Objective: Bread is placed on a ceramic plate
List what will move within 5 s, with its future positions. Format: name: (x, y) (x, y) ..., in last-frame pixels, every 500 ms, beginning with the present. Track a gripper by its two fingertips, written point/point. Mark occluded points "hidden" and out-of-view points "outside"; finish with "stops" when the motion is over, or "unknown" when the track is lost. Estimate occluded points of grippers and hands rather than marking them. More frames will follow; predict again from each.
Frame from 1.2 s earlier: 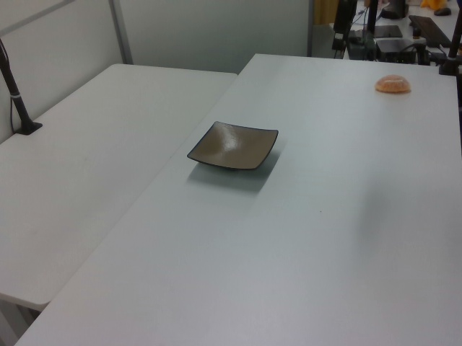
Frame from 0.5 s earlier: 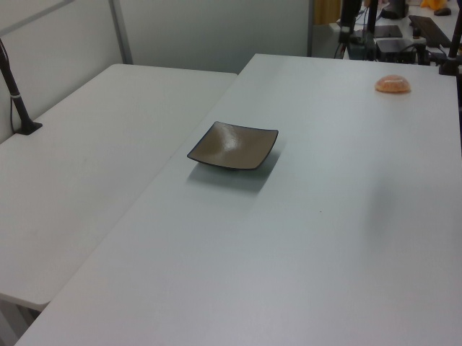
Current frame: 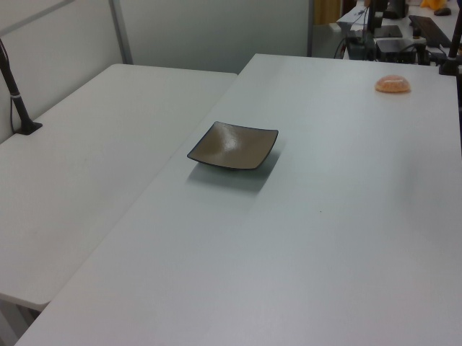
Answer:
oval bread roll: (393, 84) (393, 84) (393, 84) (393, 84) (393, 84) (393, 84) (393, 85) (392, 76) (381, 54) (357, 43) (313, 62)
gripper: (366, 23)/(368, 33) (378, 17)/(371, 28) (380, 36)/(374, 50) (377, 58)/(372, 74) (382, 68)/(378, 85) (384, 72)/(384, 90) (385, 78)/(385, 89) (385, 75)/(385, 81) (372, 52)/(372, 56) (349, 36)/(349, 40) (313, 64)/(312, 69)

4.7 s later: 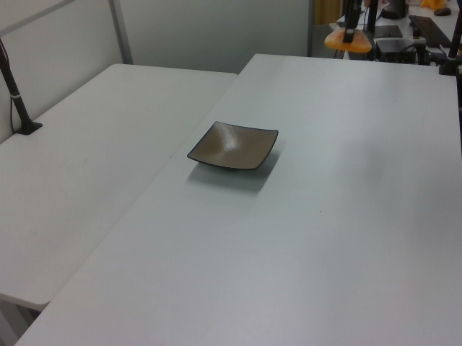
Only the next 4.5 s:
oval bread roll: (348, 41) (295, 73) (248, 108) (237, 133) (232, 145) (232, 150) stops
gripper: (339, 42)/(340, 46) (291, 73)/(289, 78) (244, 108)/(241, 113) (233, 133)/(230, 138) (232, 137)/(226, 148) (232, 125)/(224, 140) (248, 86)/(240, 100) (324, 33)/(319, 45) (370, 36)/(366, 46) (351, 54)/(345, 65)

